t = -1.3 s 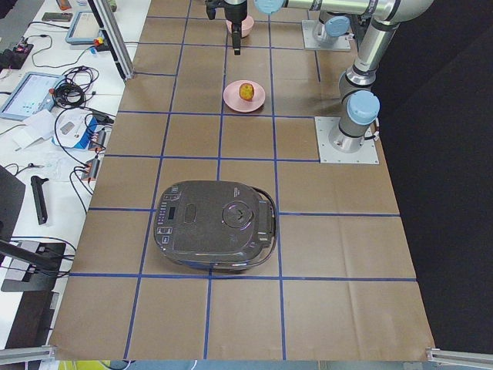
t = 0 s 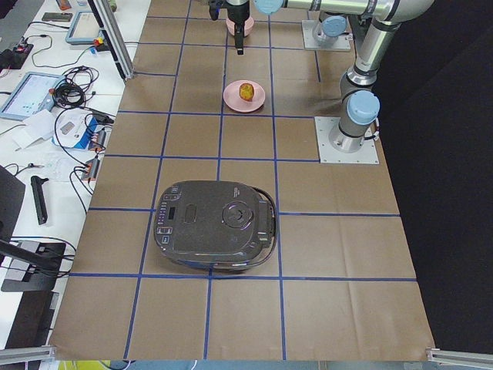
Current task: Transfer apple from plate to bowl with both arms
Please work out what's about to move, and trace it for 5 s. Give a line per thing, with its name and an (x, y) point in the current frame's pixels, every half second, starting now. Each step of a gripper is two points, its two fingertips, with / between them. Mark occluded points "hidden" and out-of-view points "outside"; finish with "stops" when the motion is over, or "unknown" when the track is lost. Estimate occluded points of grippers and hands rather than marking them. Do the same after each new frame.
yellow-red apple: (246, 92) (246, 92) (246, 92) (246, 92) (244, 84) (240, 76) (238, 68) (240, 60) (242, 51) stops
pink bowl: (240, 26) (240, 25) (240, 25) (240, 24) (239, 31) (238, 40) (237, 47) (239, 49) stops
left gripper: outside outside outside (239, 17)/(239, 14) (238, 24)/(238, 21) (237, 32)/(237, 29) (236, 39)/(236, 36) outside outside outside outside
right gripper: (240, 55)/(240, 48) (243, 68)/(242, 60) (245, 81)/(244, 73) (247, 94)/(246, 85) (244, 88)/(244, 79) (241, 80)/(240, 71) (238, 72)/(237, 63) (242, 62)/(240, 55) (246, 53)/(242, 47) stops

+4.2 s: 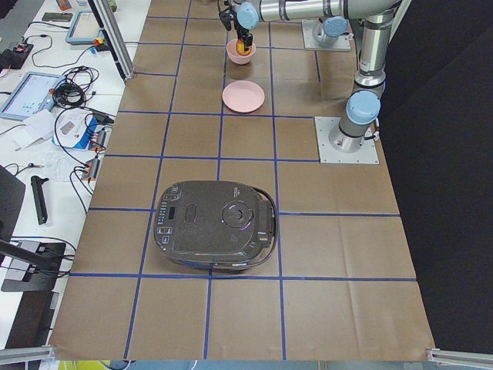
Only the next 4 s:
right gripper: (248, 49)/(243, 44) (247, 50)/(243, 45) (247, 51)/(243, 45) (244, 47)/(241, 41) (242, 42)/(240, 36) (238, 43)/(237, 37) (235, 51)/(234, 44) stops

